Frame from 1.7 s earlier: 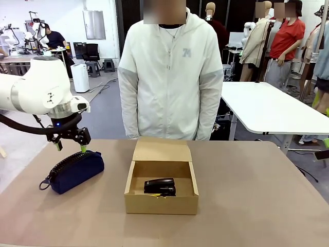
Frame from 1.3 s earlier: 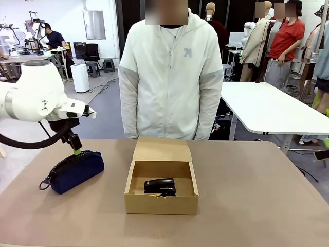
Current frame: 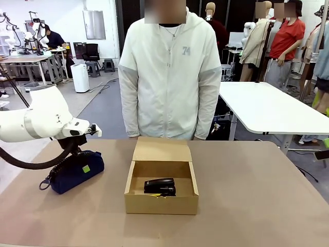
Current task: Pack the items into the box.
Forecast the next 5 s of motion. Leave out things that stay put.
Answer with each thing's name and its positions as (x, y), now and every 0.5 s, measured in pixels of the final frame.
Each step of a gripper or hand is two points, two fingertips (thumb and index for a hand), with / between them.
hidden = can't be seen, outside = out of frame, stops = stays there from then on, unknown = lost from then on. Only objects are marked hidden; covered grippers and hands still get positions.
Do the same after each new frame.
navy zipper pouch: (76, 172) (76, 172) (76, 171) (71, 169) (42, 144) (50, 140) (59, 137) (97, 142) (154, 151) (160, 164) (165, 176)
robot's left gripper: (87, 171)/(80, 160) (86, 172)/(81, 163) (84, 171)/(82, 167) (81, 168)/(80, 167) (56, 145)/(55, 144) (43, 134)/(42, 133) (51, 138)/(50, 137) (133, 131)/(133, 130) (162, 151)/(162, 150) (174, 170)/(173, 169) (177, 180)/(177, 179)

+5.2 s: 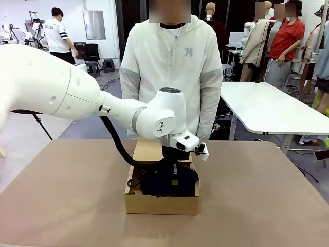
hand on the left: outside outside outside outside outside outside outside outside (145, 83)/(141, 86) (140, 25)/(133, 25) (156, 144)/(148, 153)
hand on the right: outside outside outside outside outside outside outside outside (195, 83)/(198, 87) (198, 25)/(205, 25) (163, 142)/(172, 152)
robot's left gripper: (176, 182)/(175, 181) (175, 184)/(175, 182) (172, 181)/(171, 171) (160, 156)/(161, 141) (133, 131)/(129, 123) (52, 142)/(47, 151) (38, 134)/(35, 148) (42, 136)/(38, 149) stops

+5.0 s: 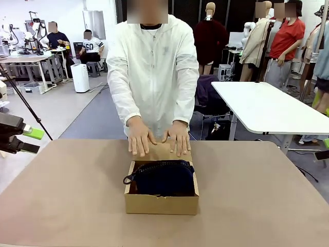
cardboard box with hinged lid: (162, 177) (162, 177) (162, 177) (162, 177) (162, 177) (162, 177) (162, 177) (162, 177) (162, 173) (162, 168) (162, 167)
hand on the left: (156, 144)/(148, 153) (156, 144)/(148, 152) (157, 130)/(153, 137) (148, 133)/(145, 138) (140, 138)/(137, 143) outside outside outside outside outside outside
hand on the right: (163, 142)/(172, 152) (163, 140)/(172, 150) (158, 126)/(164, 135) (174, 131)/(177, 138) (186, 138)/(189, 144) outside outside outside outside outside outside
robot's left gripper: (42, 136)/(38, 149) (48, 139)/(43, 152) (89, 145)/(79, 159) (106, 147)/(100, 163) (103, 144)/(96, 161) (120, 140)/(115, 157) (138, 137)/(136, 153) (143, 135)/(142, 151) (142, 128)/(143, 141) (140, 126)/(142, 138) (139, 127)/(141, 140)
robot's right gripper: (315, 157)/(324, 144) (310, 158)/(317, 145) (247, 165)/(243, 157) (227, 157)/(223, 145) (225, 153)/(220, 138) (206, 151)/(201, 134) (194, 160)/(188, 142) (186, 158)/(182, 140) (185, 150)/(183, 133) (186, 143)/(188, 127) (186, 143)/(188, 128)

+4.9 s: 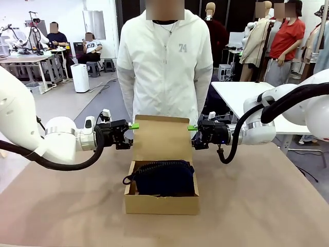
navy zipper pouch: (163, 179) (163, 179) (163, 179) (163, 179) (163, 179) (163, 179) (163, 179) (163, 179) (163, 179) (162, 182) (161, 186)
cardboard box with hinged lid: (162, 167) (162, 166) (162, 165) (162, 168) (162, 172) (162, 175) (162, 182) (162, 183) (162, 183) (162, 188) (161, 189)
robot's left gripper: (139, 127)/(141, 140) (140, 126)/(142, 139) (144, 126)/(145, 131) (144, 139)/(145, 139) (144, 151)/(146, 146) (144, 151)/(146, 146) (126, 164)/(129, 157) (111, 141)/(111, 135) (132, 128)/(131, 126) (151, 164)/(153, 159) (147, 179)/(150, 170)
robot's right gripper: (186, 143)/(188, 128) (186, 144)/(189, 129) (185, 146)/(187, 139) (187, 144)/(188, 145) (183, 144)/(183, 147) (182, 146)/(182, 149) (195, 155)/(195, 158) (204, 141)/(205, 143) (181, 138)/(179, 137) (177, 161)/(174, 166) (178, 167)/(173, 175)

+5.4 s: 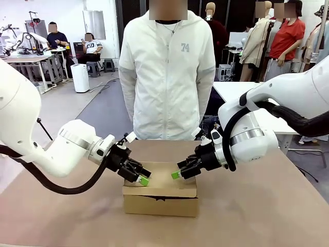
hand on the left: outside outside outside outside (135, 140)/(131, 146) (143, 144)/(138, 154) (138, 170)/(132, 181) (136, 184)/(132, 193) (135, 191)/(128, 196) (130, 170)/(121, 176) (132, 145)/(127, 151)
hand on the right: outside outside outside outside (198, 142)/(202, 148) (195, 147)/(197, 157) (193, 176)/(193, 185) (191, 190)/(191, 196) (190, 194)/(192, 199) (198, 176)/(202, 186) (196, 149)/(200, 158)
robot's left gripper: (148, 183)/(151, 174) (147, 176)/(149, 167) (130, 151)/(134, 143) (86, 144)/(96, 155) (75, 154)/(77, 171) (77, 152)/(82, 168) stops
robot's right gripper: (178, 167)/(172, 176) (178, 165)/(174, 174) (192, 138)/(193, 140) (233, 158)/(233, 141) (255, 161)/(255, 139) (250, 162)/(250, 140) stops

